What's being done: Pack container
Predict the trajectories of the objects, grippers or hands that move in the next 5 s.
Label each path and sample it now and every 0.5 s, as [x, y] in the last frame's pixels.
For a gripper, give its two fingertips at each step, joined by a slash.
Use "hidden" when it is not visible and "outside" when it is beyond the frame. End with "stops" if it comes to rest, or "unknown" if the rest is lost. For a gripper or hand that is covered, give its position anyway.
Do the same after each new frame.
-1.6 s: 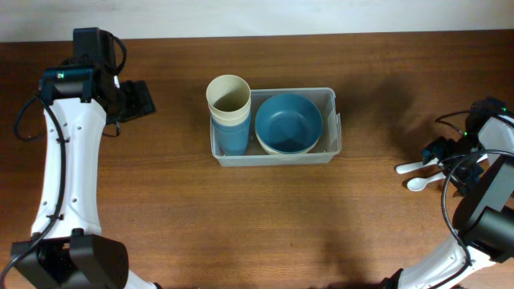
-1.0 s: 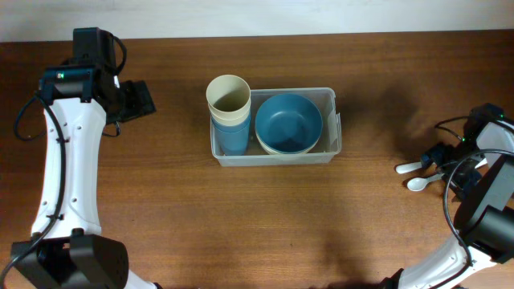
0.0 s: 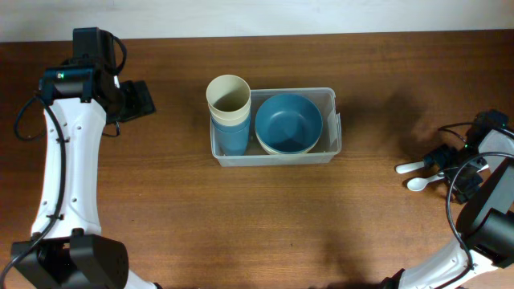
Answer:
white plastic spoon: [446, 175] [446, 176] [447, 176] [452, 167] [464, 143] [442, 117] [378, 101] [345, 97] [327, 115] [319, 126] [319, 126]
robot's right gripper: [427, 170]/[452, 200] [431, 176]/[441, 189] [434, 180]/[436, 183] [434, 181]/[434, 181] [444, 161]/[444, 162] [432, 114]/[433, 114] [366, 97]/[366, 97] [336, 96]/[336, 96] [332, 104]/[332, 104] [342, 103]/[362, 105] [406, 118]/[429, 135]

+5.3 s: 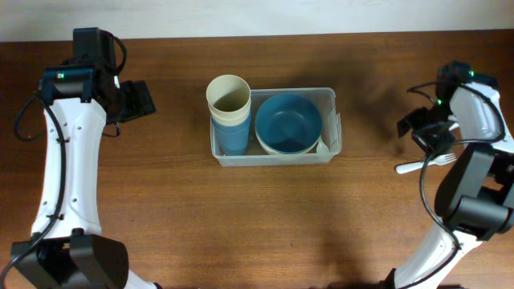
white plastic fork: [426, 164] [426, 164] [426, 164] [427, 164] [427, 166] [427, 167] [402, 138] [376, 108] [347, 92] [324, 102] [320, 108]
robot's right gripper: [402, 138]/[420, 159] [427, 146]/[442, 170] [421, 152]/[434, 176] [420, 153]/[432, 176] [424, 159]/[431, 172] [427, 166]/[427, 167] [433, 151]/[433, 151] [400, 92]/[400, 92] [343, 85]/[343, 85] [336, 97]/[336, 97] [334, 98]/[338, 98]

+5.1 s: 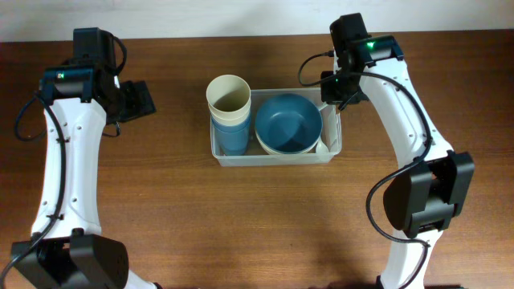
robot's right gripper: [333, 99]/[339, 98] [343, 86]/[351, 86] [345, 75]/[345, 75] [344, 83]/[344, 83] [344, 99]/[344, 99] [354, 83]/[354, 83] [356, 100]/[356, 100] [351, 109]/[351, 109] [345, 110]/[345, 110] [340, 114]/[340, 114] [339, 109]/[339, 109]

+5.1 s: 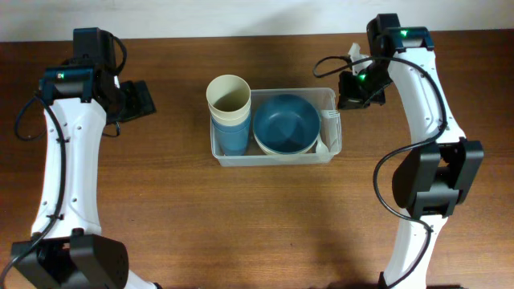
white plastic fork: [312, 116] [312, 116] [312, 116] [312, 116] [312, 116] [312, 116] [311, 118] [311, 123] [311, 128] stops
robot's right gripper: [339, 106]/[339, 106] [329, 100]/[329, 100] [331, 107]/[331, 107] [332, 108]/[332, 108] [332, 114]/[332, 114] [328, 101]/[328, 101] [329, 113]/[329, 113] [331, 121]/[331, 121] [336, 91]/[336, 91] [391, 82]/[395, 84] [385, 98]/[429, 112]

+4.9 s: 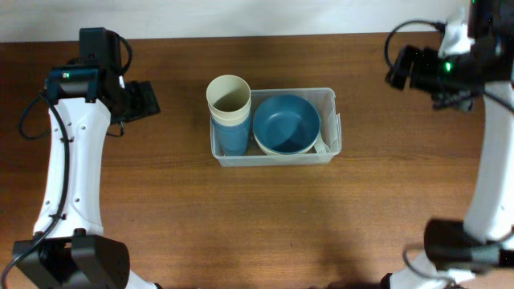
robot's right gripper: [386, 83]/[430, 98] [378, 143]/[421, 158] [378, 153]/[421, 165] [392, 165]/[442, 163] [386, 187]/[444, 170] [359, 179]/[405, 165] [350, 184]/[394, 166] [341, 188]/[381, 170] [347, 184]/[388, 171] stops

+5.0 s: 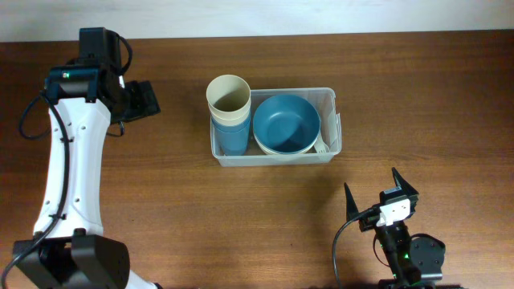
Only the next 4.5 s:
robot's left gripper: [105, 121]/[149, 107] [108, 117]/[149, 101] [114, 123]/[154, 107] [109, 151]/[152, 144] [117, 166]/[165, 166] [117, 175]/[164, 174] [127, 183]/[171, 183] stops

